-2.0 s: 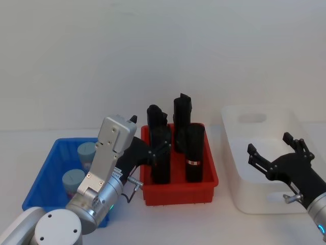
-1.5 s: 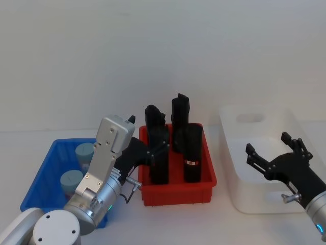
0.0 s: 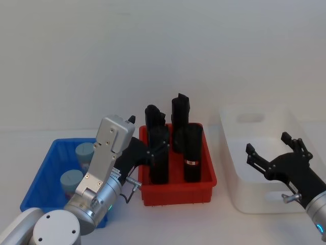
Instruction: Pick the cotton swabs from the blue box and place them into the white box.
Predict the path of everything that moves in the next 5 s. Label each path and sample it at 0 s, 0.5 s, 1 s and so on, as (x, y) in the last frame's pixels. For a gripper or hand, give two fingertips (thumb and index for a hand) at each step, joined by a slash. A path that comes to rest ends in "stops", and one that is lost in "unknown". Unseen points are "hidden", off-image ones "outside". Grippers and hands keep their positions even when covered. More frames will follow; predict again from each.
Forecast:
black bag roll with red label: (193, 153) (193, 153) (193, 153) (193, 153) (193, 153) (193, 153) (193, 153) (191, 152) (191, 145) (192, 128) (202, 100)
white plastic box: (273, 159) (273, 159) (273, 159) (273, 159) (273, 158) (268, 155) stops
right robot hand: (249, 146)/(284, 134) (249, 146)/(284, 134) (240, 145)/(274, 132) (213, 147)/(241, 130) (187, 155)/(216, 134) (178, 149)/(200, 132) (172, 145)/(193, 129) (174, 143)/(190, 129) (177, 134)/(189, 122) (180, 116)/(192, 104) (191, 85)/(203, 76)
robot's right gripper: (249, 148)/(283, 137) (249, 148)/(283, 137) (239, 146)/(271, 133) (214, 148)/(241, 131) (193, 153)/(216, 135) (180, 150)/(203, 134) (173, 146)/(196, 130) (175, 141)/(190, 132) (177, 140)/(188, 133) (176, 126)/(188, 119) (191, 84)/(203, 78)

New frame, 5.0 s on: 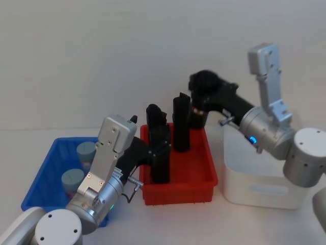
black bag roll with red label: (202, 100) (239, 63) (254, 61) (252, 87) (243, 126) (241, 142) stops
left robot hand: (168, 142)/(134, 117) (168, 142)/(134, 117) (167, 142)/(133, 117) (167, 142)/(133, 117) (166, 143)/(132, 118) (144, 148)/(110, 127) (110, 158)/(74, 143) (89, 180)/(51, 171) (86, 182)/(49, 175) (88, 179)/(53, 173) (89, 178)/(56, 171)
right robot hand: (191, 85)/(203, 76) (230, 52)/(237, 37) (245, 50)/(252, 35) (241, 74)/(249, 62) (234, 89)/(259, 79) (232, 95)/(264, 86) (232, 97)/(263, 89) stops
robot's left gripper: (134, 121)/(166, 137) (134, 121)/(166, 137) (134, 121)/(166, 137) (134, 121)/(166, 137) (134, 121)/(166, 137) (116, 125)/(149, 141) (72, 148)/(107, 159) (48, 178)/(84, 185) (47, 180)/(81, 186) (54, 175)/(86, 181) (57, 173)/(88, 181)
robot's right gripper: (191, 84)/(203, 78) (230, 42)/(245, 37) (250, 42)/(266, 38) (244, 70)/(258, 67) (235, 91)/(261, 84) (233, 98)/(263, 89) stops

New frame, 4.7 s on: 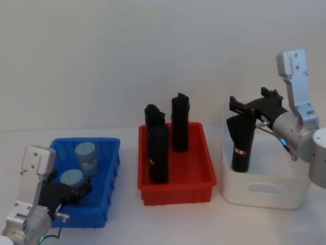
cotton swab jar with blue lid: (74, 187) (74, 187) (74, 187) (74, 187) (74, 187) (76, 187) (86, 167) (96, 147) (120, 124) (147, 101) (166, 93)
left robot hand: (89, 178)/(55, 171) (89, 178)/(56, 171) (90, 178)/(57, 172) (91, 180)/(58, 174) (91, 182)/(60, 177) (89, 182)/(64, 179) (99, 163)/(74, 158) (109, 145)/(85, 136) (135, 123)/(111, 109) (163, 104)/(139, 84) (180, 99)/(159, 74)
right robot hand: (232, 99)/(263, 89) (232, 99)/(263, 89) (232, 99)/(263, 89) (232, 99)/(263, 89) (232, 99)/(263, 89) (232, 99)/(263, 89) (231, 98)/(262, 88) (230, 97)/(262, 87) (217, 99)/(247, 86) (202, 103)/(229, 85) (191, 119)/(217, 95)
robot's left gripper: (56, 174)/(88, 181) (57, 173)/(88, 181) (57, 173)/(88, 181) (60, 176)/(90, 184) (63, 179)/(90, 186) (67, 180)/(87, 185) (70, 173)/(90, 179) (82, 142)/(103, 152) (112, 105)/(132, 119) (142, 88)/(162, 105) (160, 79)/(180, 97)
robot's right gripper: (233, 100)/(263, 91) (233, 100)/(263, 91) (233, 100)/(263, 91) (233, 100)/(263, 91) (233, 100)/(263, 91) (233, 100)/(263, 91) (233, 100)/(263, 91) (231, 99)/(261, 90) (217, 98)/(246, 86) (203, 104)/(229, 87) (194, 120)/(217, 97)

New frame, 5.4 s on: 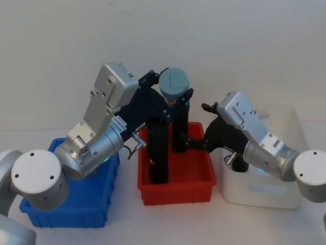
cotton swab jar with blue lid: (174, 89) (177, 92) (177, 98) (178, 103) (177, 105) (175, 105) (176, 104) (176, 103) (178, 101) (192, 95) (223, 87)
left robot hand: (192, 91)/(168, 69) (194, 94)/(171, 74) (193, 99)/(171, 80) (193, 104)/(171, 85) (192, 106)/(170, 87) (190, 106)/(168, 88) (190, 106)/(168, 88) (191, 107)/(167, 88) (192, 110)/(165, 88) stops
right robot hand: (181, 136)/(204, 106) (177, 139)/(199, 106) (178, 136)/(198, 102) (179, 133)/(197, 97) (178, 130)/(195, 94) (175, 129)/(192, 94) (176, 124)/(188, 97) (177, 122)/(187, 96) (178, 121)/(189, 95) (189, 113)/(204, 91) (218, 103)/(236, 86)
robot's left gripper: (168, 75)/(188, 93) (172, 79)/(191, 96) (171, 86)/(190, 103) (170, 90)/(189, 106) (170, 92)/(188, 108) (169, 93)/(188, 108) (169, 93)/(187, 109) (169, 93)/(187, 109) (165, 91)/(191, 113) stops
robot's right gripper: (184, 134)/(204, 107) (181, 136)/(199, 108) (179, 133)/(198, 104) (176, 128)/(196, 99) (174, 126)/(194, 96) (172, 124)/(193, 96) (175, 119)/(188, 100) (174, 118)/(188, 99) (175, 118)/(188, 99) (188, 111)/(203, 94) (217, 101)/(234, 86)

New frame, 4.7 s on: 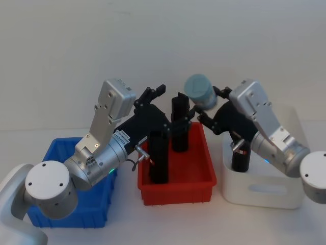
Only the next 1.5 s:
cotton swab jar with blue lid: (201, 92) (238, 83) (271, 124) (281, 153)
right robot hand: (197, 108)/(213, 89) (232, 99)/(252, 84) (265, 95)/(296, 83) (287, 95)/(321, 85)
robot's right gripper: (198, 107)/(214, 91) (230, 98)/(249, 85) (266, 94)/(293, 84) (290, 96)/(325, 89)

